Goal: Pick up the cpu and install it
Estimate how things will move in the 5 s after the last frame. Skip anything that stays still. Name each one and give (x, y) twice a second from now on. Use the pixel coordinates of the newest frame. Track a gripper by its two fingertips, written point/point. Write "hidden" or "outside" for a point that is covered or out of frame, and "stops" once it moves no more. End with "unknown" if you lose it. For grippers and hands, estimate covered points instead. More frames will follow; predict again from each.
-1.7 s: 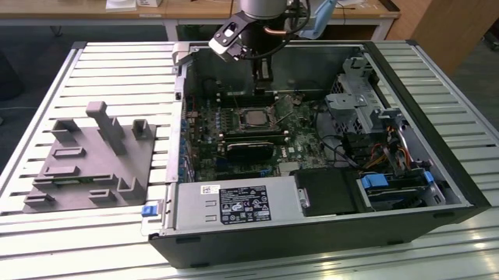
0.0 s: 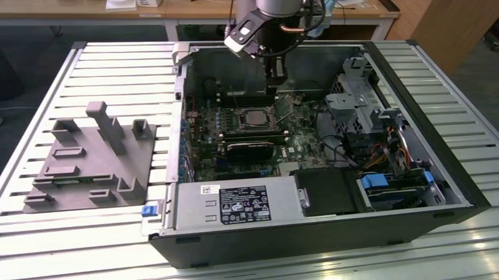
gripper: (270, 106)/(270, 105) (278, 105)/(278, 105) (281, 106)/(281, 106) (285, 107)/(285, 107) (288, 108)/(288, 107) (290, 108)/(290, 108) (292, 108)/(292, 108) (295, 108)/(295, 107) (297, 108)/(297, 107) (298, 108)/(298, 108) (301, 108)/(301, 108)

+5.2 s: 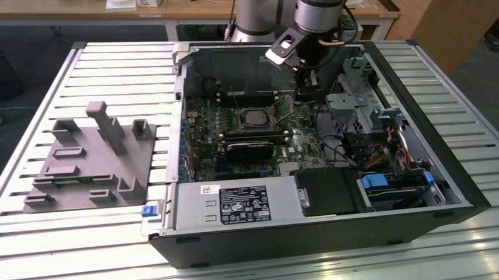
metal CPU socket retention lever: (280, 110) (280, 110) (279, 109) (278, 108) (275, 107) (273, 107) (272, 107) (270, 108) (268, 109) stops
gripper: (301, 109)/(301, 108) (300, 110)/(300, 110) (298, 111)/(298, 111) (293, 111)/(293, 111) (289, 112)/(289, 112) (284, 113)/(284, 113) (278, 114)/(278, 114) (273, 116)/(273, 116) (269, 117)/(269, 117) stops

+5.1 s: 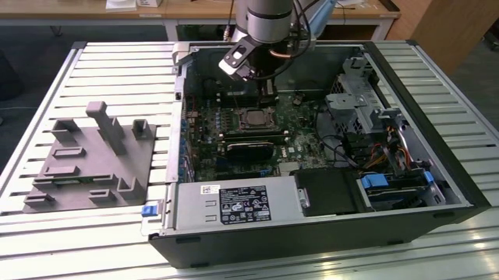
gripper: (265, 118)/(265, 118) (262, 119)/(261, 119) (259, 119)/(259, 119) (257, 119)/(257, 119) (257, 119)/(257, 119) (257, 114)/(257, 114) (257, 108)/(257, 108) stops

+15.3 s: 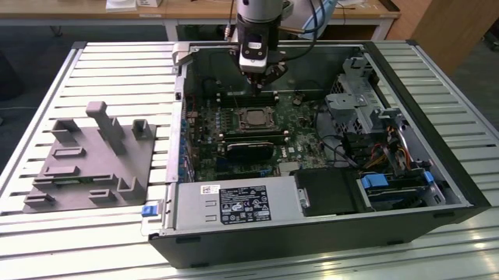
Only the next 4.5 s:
gripper: (257, 106)/(257, 106) (257, 106)/(257, 105) (257, 105)/(257, 105) (257, 105)/(257, 105) (257, 106)/(256, 105) (257, 106)/(256, 106) (256, 106)/(256, 106) (256, 106)/(256, 106) (250, 106)/(250, 106) (244, 107)/(244, 107)

